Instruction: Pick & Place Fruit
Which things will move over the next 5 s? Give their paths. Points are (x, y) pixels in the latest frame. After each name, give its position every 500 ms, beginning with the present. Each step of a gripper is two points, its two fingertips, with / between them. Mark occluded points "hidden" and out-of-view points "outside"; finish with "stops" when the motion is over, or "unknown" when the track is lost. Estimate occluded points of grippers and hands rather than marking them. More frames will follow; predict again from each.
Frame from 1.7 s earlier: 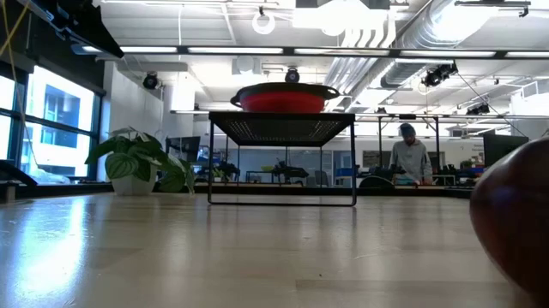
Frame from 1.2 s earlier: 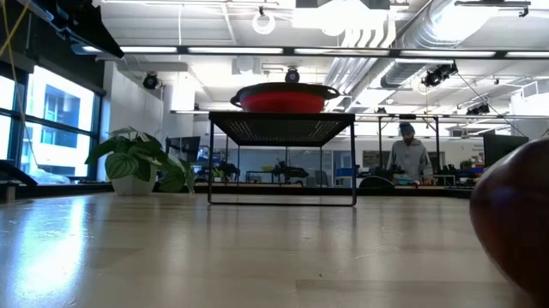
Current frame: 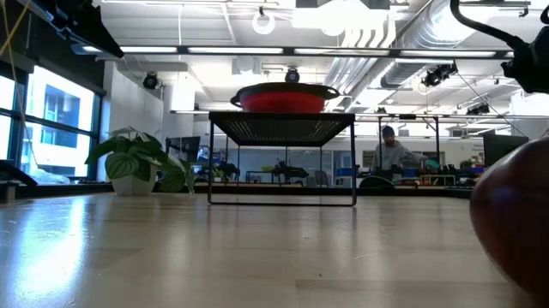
small orange-brown toy fruit: hidden hidden hidden hidden hidden hidden hidden hidden (339, 26) (316, 13) (302, 11)
robot's right gripper: outside outside outside outside outside outside outside (526, 64)/(527, 64) (374, 18)/(374, 18) (328, 7)/(328, 7) (315, 1)/(315, 2)

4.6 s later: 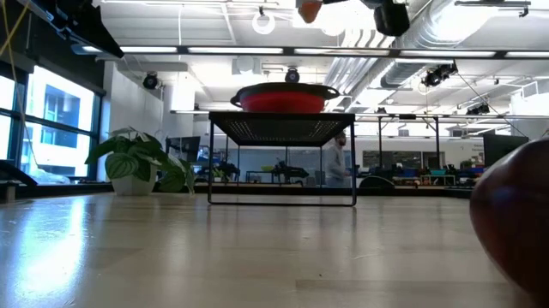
small orange-brown toy fruit: (310, 9) (300, 17) (291, 53) (293, 78) hidden hidden hidden hidden hidden hidden hidden
robot's right gripper: (324, 1)/(324, 2) (311, 7)/(311, 7) (298, 40)/(298, 41) (305, 83)/(305, 83) (307, 88)/(307, 88) (303, 99)/(303, 99) (301, 99)/(303, 99) (300, 71)/(308, 75) (302, 24)/(307, 31) (315, 10)/(318, 19) outside

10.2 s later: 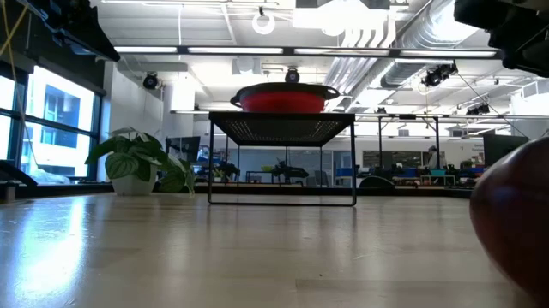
small orange-red toy fruit: hidden hidden hidden hidden hidden hidden hidden hidden hidden (326, 13) (311, 24)
robot's right gripper: outside outside outside outside outside outside outside outside (522, 53)/(522, 53) (381, 9)/(381, 9) (316, 2)/(316, 2)

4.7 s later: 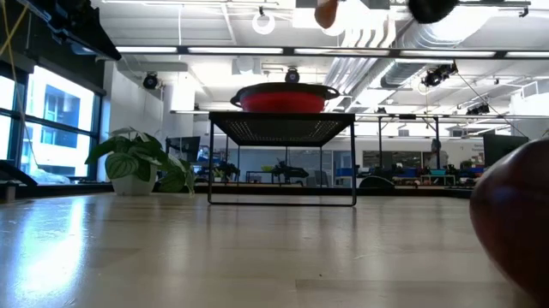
small orange-red toy fruit: (326, 13) (300, 32) (302, 54) (297, 57) (297, 70) (302, 87) (305, 88) (305, 88) hidden hidden hidden
robot's right gripper: outside (311, 18)/(311, 18) (312, 43)/(312, 43) (305, 53)/(305, 53) (303, 59)/(303, 59) (309, 76)/(309, 76) (311, 77)/(311, 77) (309, 76)/(312, 77) (303, 68)/(310, 72) (292, 39)/(295, 44) outside/(294, 4)

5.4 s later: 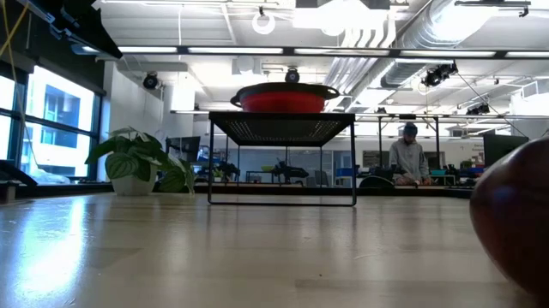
robot's right gripper: outside outside outside outside (535, 77)/outside (497, 117)/outside (492, 166)/outside (468, 186)/(544, 206) (482, 238)/outside (472, 237)/outside (470, 239)/(547, 260)

